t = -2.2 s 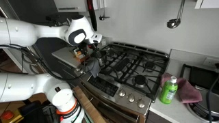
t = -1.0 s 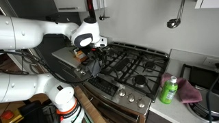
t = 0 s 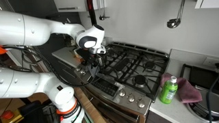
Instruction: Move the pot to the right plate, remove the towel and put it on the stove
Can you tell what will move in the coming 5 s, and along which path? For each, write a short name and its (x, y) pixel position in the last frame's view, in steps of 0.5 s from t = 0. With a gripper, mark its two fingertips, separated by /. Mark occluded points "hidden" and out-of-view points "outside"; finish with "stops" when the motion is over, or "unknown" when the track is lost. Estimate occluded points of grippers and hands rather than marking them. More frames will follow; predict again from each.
stainless steel saucepan: (100, 59) (100, 59) (100, 59) (100, 59) (100, 58) (101, 56) (102, 56) (103, 56) (108, 57) (114, 59) (118, 61)
gray towel: (93, 68) (93, 68) (93, 68) (94, 68) (95, 67) (96, 65) (97, 64) (97, 64) (100, 65) (104, 67) (106, 67)
gripper: (92, 69)/(86, 64) (92, 67)/(89, 65) (92, 66)/(92, 66) (94, 67)/(93, 66) (99, 68)/(93, 65) (102, 64)/(94, 62) (101, 64)/(96, 63) (99, 63)/(96, 62) (101, 63)/(98, 62) (105, 64)/(102, 63) (106, 66)/(105, 64)

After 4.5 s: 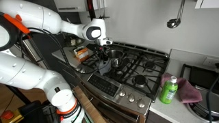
stainless steel saucepan: (115, 59) (119, 61) (122, 63) (127, 66) (132, 68) (133, 68) (132, 68) (132, 69) (135, 69) (138, 70) (140, 71)
gray towel: (104, 67) (106, 67) (107, 68) (111, 70) (115, 72) (116, 72) (116, 74) (117, 76) (119, 77) (121, 77) (123, 77)
gripper: (105, 64)/(102, 63) (106, 66)/(105, 64) (108, 67)/(107, 65) (112, 70)/(111, 67) (116, 70)/(116, 67) (117, 70)/(117, 67) (116, 73)/(115, 70) (118, 75)/(117, 72) (119, 77)/(119, 74) (122, 77)/(122, 74) (124, 77)/(123, 74)

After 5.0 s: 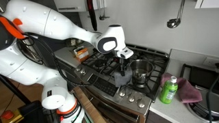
gray towel: (123, 77) (123, 77) (123, 77) (123, 78) (123, 78) (123, 78) (123, 77) (122, 77) (122, 76) (121, 66) (120, 53)
gripper: (124, 77)/(123, 74) (123, 77)/(123, 70) (120, 76)/(120, 70) (120, 73)/(120, 71) (120, 72)/(120, 71) (119, 73)/(119, 67) (118, 72)/(118, 69) (119, 71)/(119, 70) (119, 69)/(119, 69) (118, 57)/(118, 57) (116, 45)/(116, 45)

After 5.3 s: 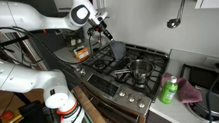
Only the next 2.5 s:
gray towel: (118, 51) (114, 51) (109, 52) (109, 55) (112, 58) (114, 60)
gripper: (114, 43)/(114, 42) (112, 45)/(112, 45) (107, 46)/(107, 46) (107, 50)/(107, 49) (109, 52)/(107, 50) (110, 50)/(107, 45)

